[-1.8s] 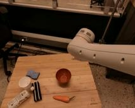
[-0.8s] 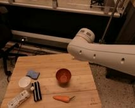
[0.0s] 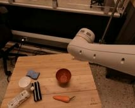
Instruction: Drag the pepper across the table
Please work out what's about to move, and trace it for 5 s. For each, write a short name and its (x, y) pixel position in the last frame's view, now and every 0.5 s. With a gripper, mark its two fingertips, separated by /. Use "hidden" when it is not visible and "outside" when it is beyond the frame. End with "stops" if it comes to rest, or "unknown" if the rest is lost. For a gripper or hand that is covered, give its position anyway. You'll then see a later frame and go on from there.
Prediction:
robot's right gripper: (73, 58)/(91, 60) (73, 58)/(91, 60) (63, 72)/(79, 69) (62, 97)/(76, 88) (60, 106)/(71, 92) (57, 105)/(67, 91) (59, 103)/(68, 89) (59, 103)/(68, 89) (58, 105)/(67, 92) (58, 103)/(65, 93) (58, 101)/(65, 92)

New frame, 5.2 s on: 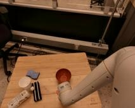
orange pepper: (64, 97) (63, 97) (62, 98) (60, 97) (58, 96) (55, 93) (51, 88) (50, 82) (48, 78) (47, 75) (46, 73)
robot's right gripper: (59, 100)/(66, 91) (59, 99)/(65, 90) (60, 95)/(62, 93) (58, 95)/(60, 93) (55, 93)/(57, 91) (51, 91)/(53, 89) (48, 87)/(50, 85) (47, 81)/(49, 79) (46, 77)/(48, 75) (44, 75)/(46, 73) (43, 72)/(45, 71)

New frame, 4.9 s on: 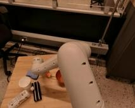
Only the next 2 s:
orange pepper: (46, 73) (45, 73) (45, 73) (45, 70) (44, 66)
robot's right gripper: (43, 73)/(45, 71) (43, 72)/(45, 70) (43, 72)/(44, 70) (42, 70)/(44, 68) (42, 65)/(44, 64)

